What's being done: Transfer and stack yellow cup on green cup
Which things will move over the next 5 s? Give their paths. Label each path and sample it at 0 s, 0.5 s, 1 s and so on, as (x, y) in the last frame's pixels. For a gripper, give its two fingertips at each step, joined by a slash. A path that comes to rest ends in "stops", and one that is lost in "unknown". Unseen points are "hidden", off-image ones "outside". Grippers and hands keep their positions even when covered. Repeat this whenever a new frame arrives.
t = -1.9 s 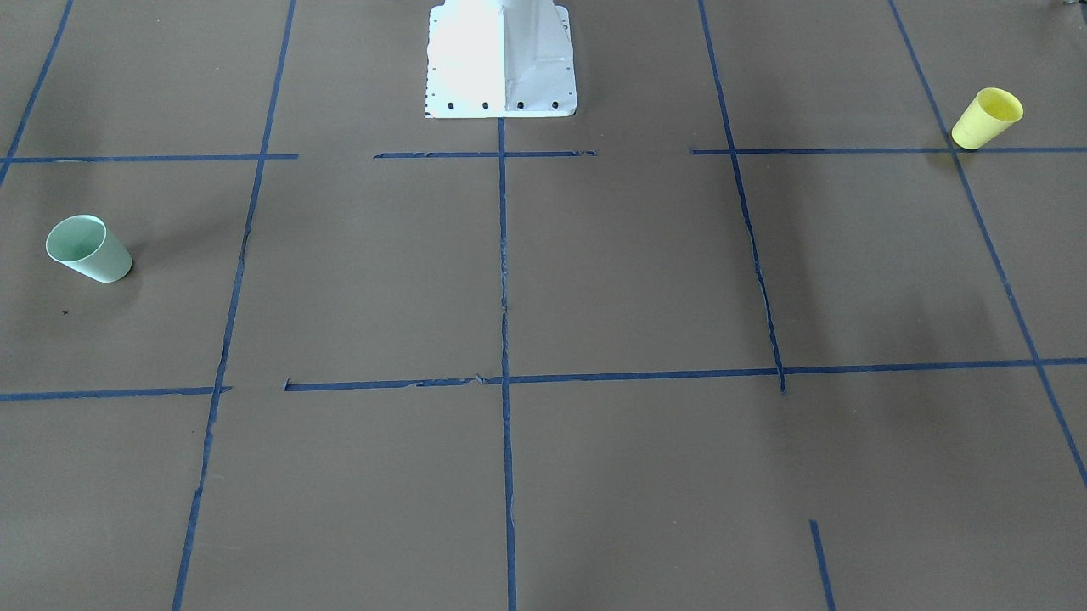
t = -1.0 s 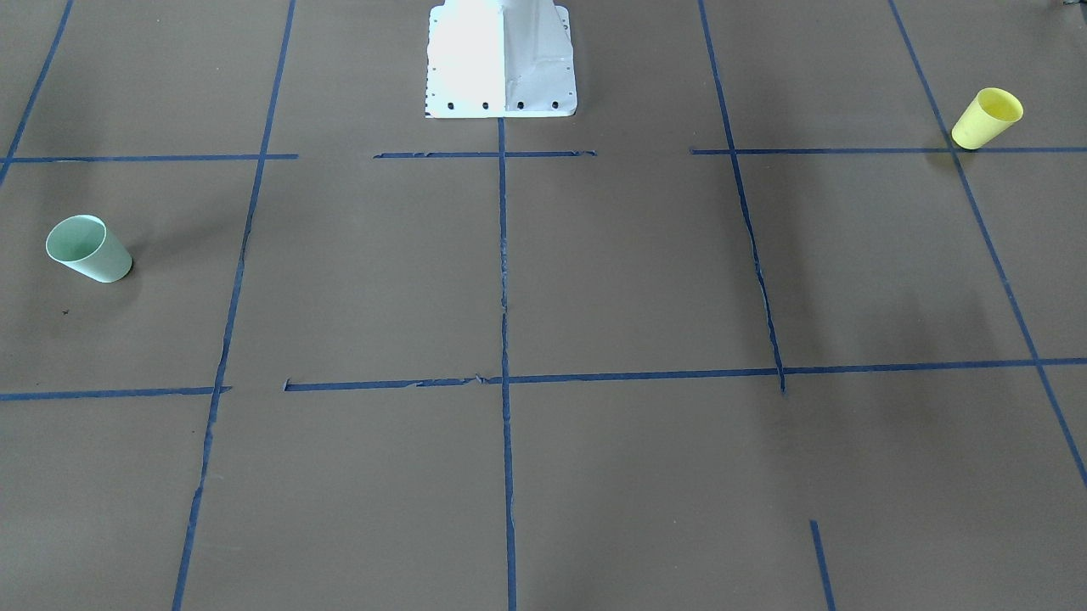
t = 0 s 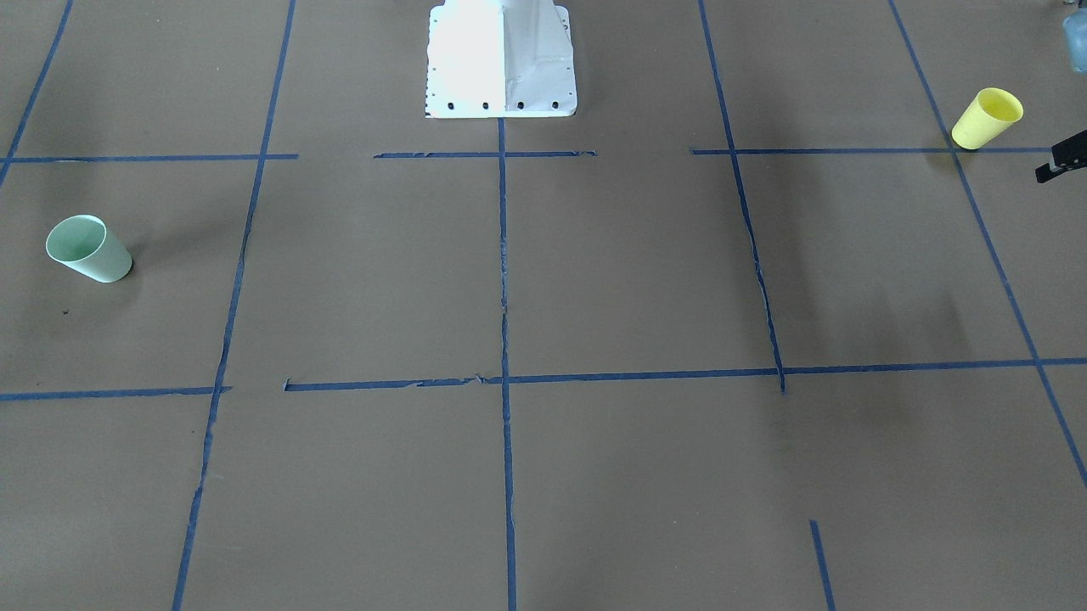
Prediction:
yellow cup: (987, 119) (987, 119) (987, 119) (987, 119) (987, 119) (987, 119) (987, 118) (991, 114) (1002, 110) (1023, 105) (1018, 152)
robot's left gripper: outside/(1041, 179) (1043, 193)/(992, 205) (991, 193)/(948, 228) (964, 184)/(945, 232) (963, 141)/(971, 191) (951, 102)/(976, 145) (952, 95)/(980, 135) (968, 101)/(995, 140) (989, 98)/(1011, 131) (1016, 93)/(1030, 124) (1053, 140)/(1053, 177)

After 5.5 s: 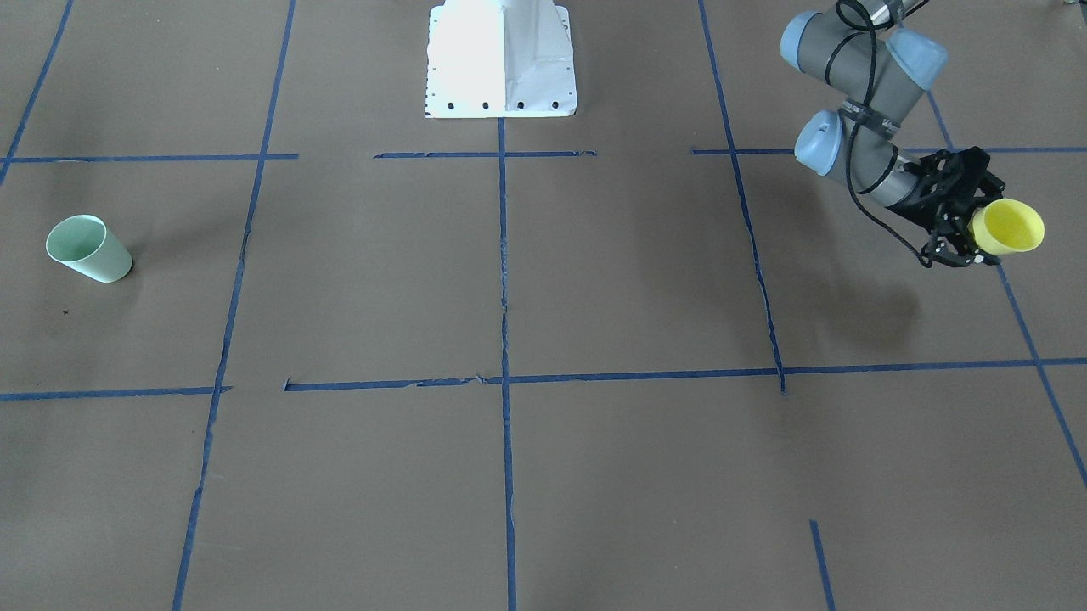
yellow cup: (1002, 226) (859, 239) (715, 252) (583, 245) (503, 190) (488, 176) (475, 163) (472, 159) (468, 157) (464, 167) (459, 177)
robot's left gripper: (1017, 224)/(999, 263) (913, 308)/(872, 337) (777, 335)/(721, 345) (600, 277)/(553, 265) (512, 226)/(479, 198) (494, 209)/(465, 179) (486, 200)/(458, 169) (482, 195)/(454, 164) (475, 191)/(447, 159) (471, 188)/(442, 154) (477, 189)/(439, 146)
robot's right gripper: outside outside (61, 229)/outside (211, 222)/(144, 249) (386, 183)/(323, 207) (443, 157)/(384, 178) (458, 152)/(401, 171) (464, 153)/(408, 170) (463, 156)/(418, 170) (447, 165)/(441, 166) (444, 168)/(440, 170)

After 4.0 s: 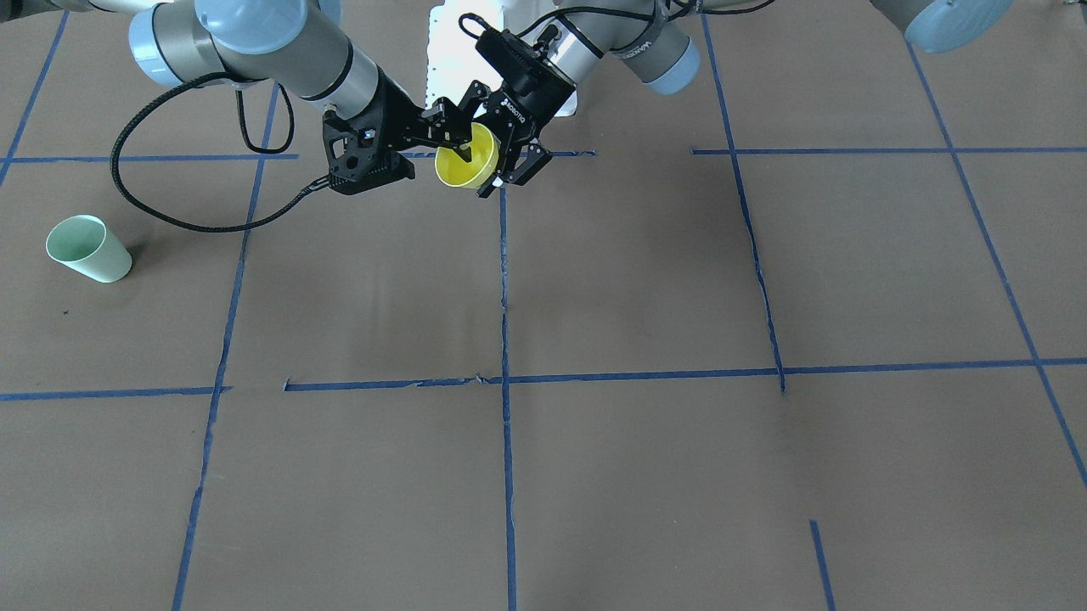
yellow cup: (469, 156) (464, 166) (459, 176) (443, 202) (373, 261) (227, 240) (81, 220) (49, 213) (48, 211) (62, 225) (75, 238)
robot's left gripper: (476, 191)/(448, 160) (471, 188)/(442, 155) (477, 189)/(439, 146) (475, 187)/(436, 144) (475, 187)/(436, 144) (480, 192)/(437, 149) (489, 201)/(442, 158) (492, 205)/(445, 163) (492, 205)/(445, 164) (492, 205)/(445, 164) (501, 216)/(453, 176)
robot's right gripper: (465, 154)/(414, 170) (447, 165)/(441, 166) (444, 167)/(440, 168) (432, 208)/(428, 208) (354, 283)/(351, 282) (166, 294)/(164, 293) (44, 228)/(41, 227) (27, 207)/(24, 206) (29, 210)/(26, 209) (40, 213)/(20, 207) (57, 215)/outside

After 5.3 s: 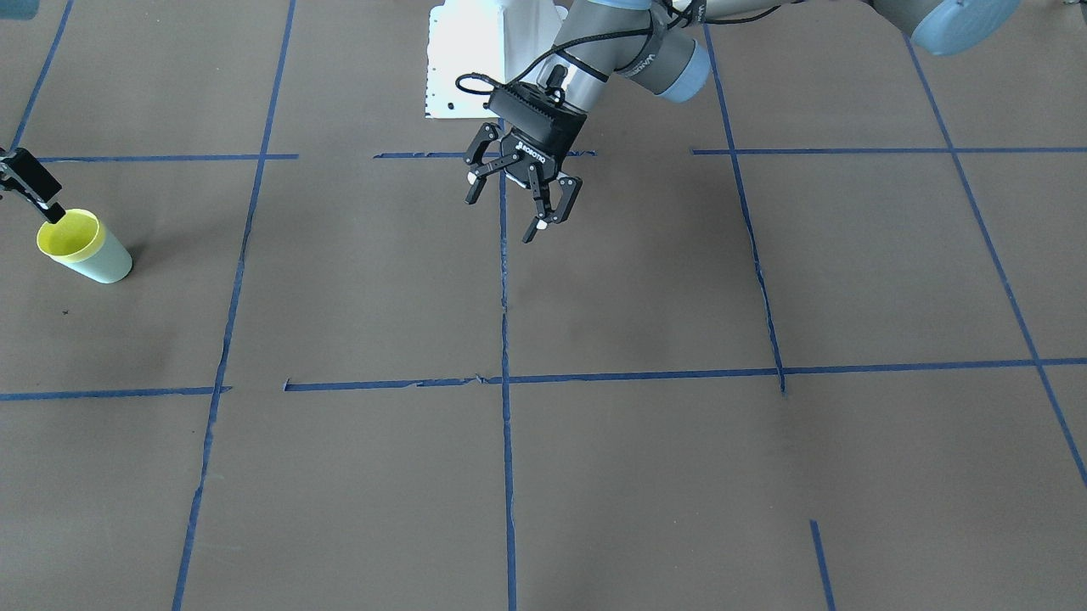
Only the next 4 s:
robot's left gripper: (530, 244)/(479, 210) (624, 297)/(567, 271) (785, 327)/(719, 309) (1000, 315)/(923, 298) outside outside outside/(1082, 163) stops
robot's right gripper: (52, 218)/outside outside outside outside outside outside outside outside outside

